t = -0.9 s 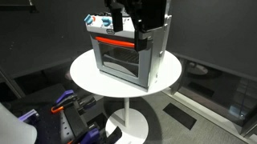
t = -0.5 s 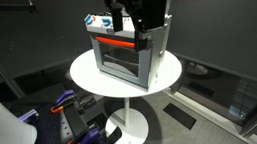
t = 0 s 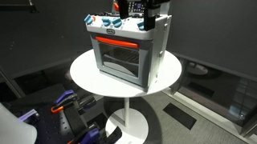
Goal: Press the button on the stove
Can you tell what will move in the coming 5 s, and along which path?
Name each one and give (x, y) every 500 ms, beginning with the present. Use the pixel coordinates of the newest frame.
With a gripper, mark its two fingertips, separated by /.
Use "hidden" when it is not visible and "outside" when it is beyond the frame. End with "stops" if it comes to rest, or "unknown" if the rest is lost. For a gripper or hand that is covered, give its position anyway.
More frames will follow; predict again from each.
black robot gripper: (124, 18)/(150, 30) (132, 11)/(157, 19) (140, 3)/(164, 8) (144, 0)/(167, 5) (145, 0)/(167, 6) (145, 0)/(168, 4) (145, 0)/(168, 5) stops

